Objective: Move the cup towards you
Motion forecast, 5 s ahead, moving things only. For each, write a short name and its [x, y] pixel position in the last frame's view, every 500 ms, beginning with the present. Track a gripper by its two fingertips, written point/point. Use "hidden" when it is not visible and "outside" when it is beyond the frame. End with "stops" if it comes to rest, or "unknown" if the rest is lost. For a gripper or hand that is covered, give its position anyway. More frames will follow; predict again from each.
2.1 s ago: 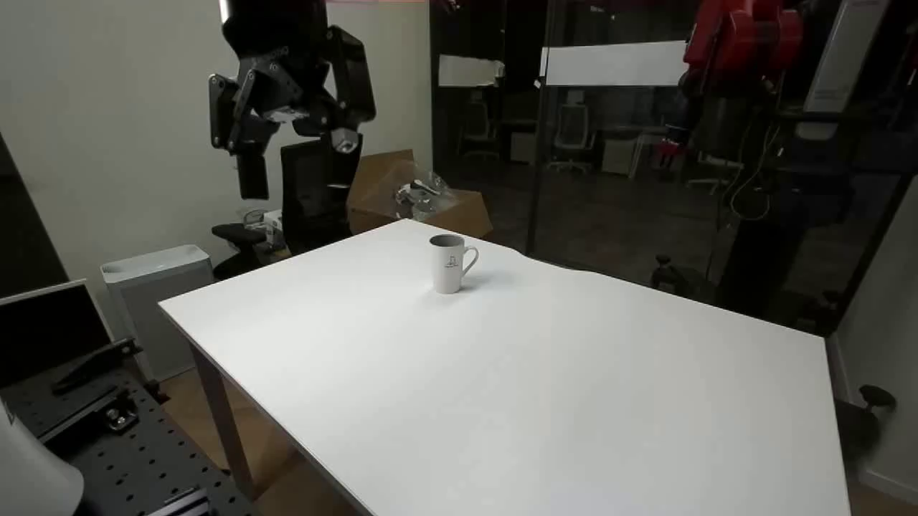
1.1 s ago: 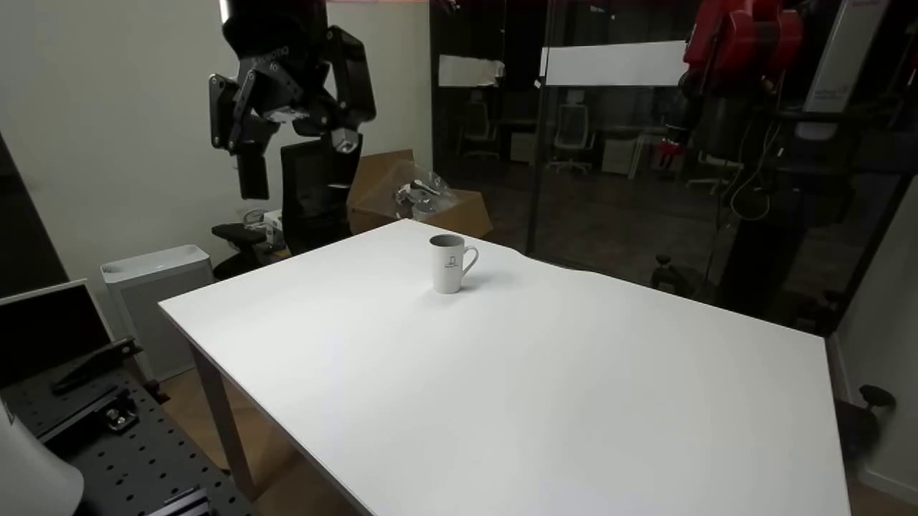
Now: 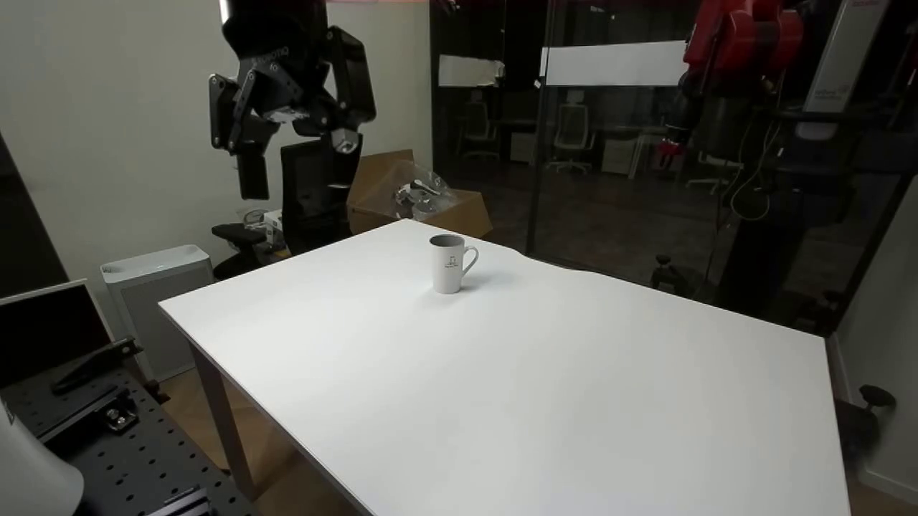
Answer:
gripper: [339, 187]/[263, 199] [427, 162]/[363, 174] [452, 165]/[393, 169] [470, 167]/[421, 163] [455, 193]/[412, 181] [452, 193]/[416, 177] [495, 208]/[467, 193] [499, 210]/[470, 197] [480, 222]/[450, 212] [475, 231]/[445, 225] [475, 235]/[445, 229]

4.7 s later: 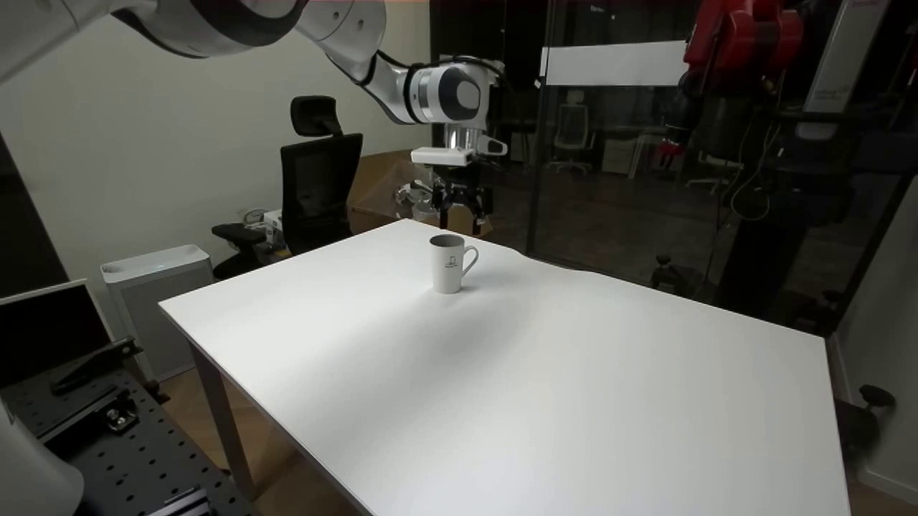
white mug: [450, 264] [450, 264] [450, 264] [450, 265] [449, 266] [446, 266] [444, 265] [443, 265] [436, 272] [435, 284] [432, 297]
gripper: [475, 234]/[445, 228] [474, 237]/[444, 232] [475, 250]/[445, 244] [473, 261]/[451, 256] [465, 260]/[459, 259] [459, 257]/[455, 256] [458, 257]/[454, 256] [458, 257]/[454, 256] [449, 263]/[445, 262] [445, 277]/[442, 276] [447, 290]/[444, 288]

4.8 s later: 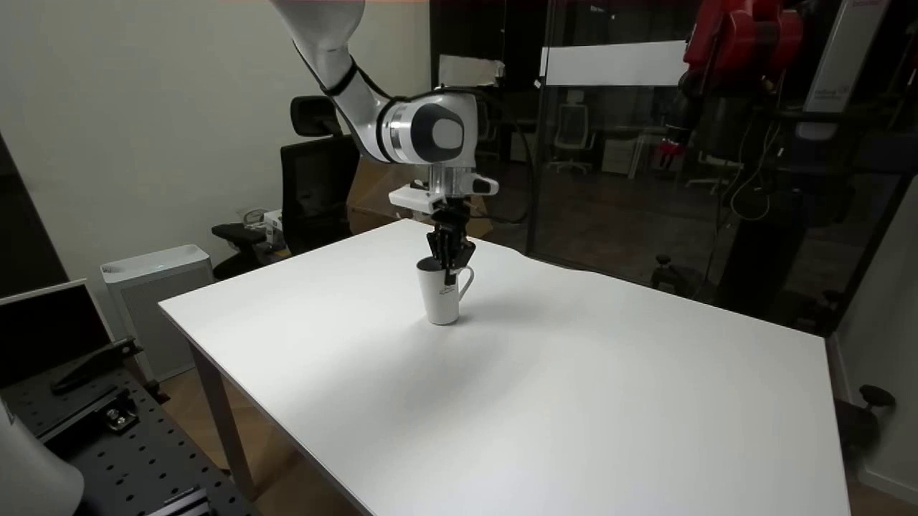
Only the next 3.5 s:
white mug: [442, 291] [416, 306] [394, 320] [387, 320] [381, 321] stops
gripper: [451, 283]/[448, 282] [430, 304]/[428, 302] [394, 318]/[392, 315] [377, 319]/[361, 302] [380, 321]/[358, 298] [387, 317]/[361, 292] [411, 268]/[382, 251] [410, 269]/[381, 252]

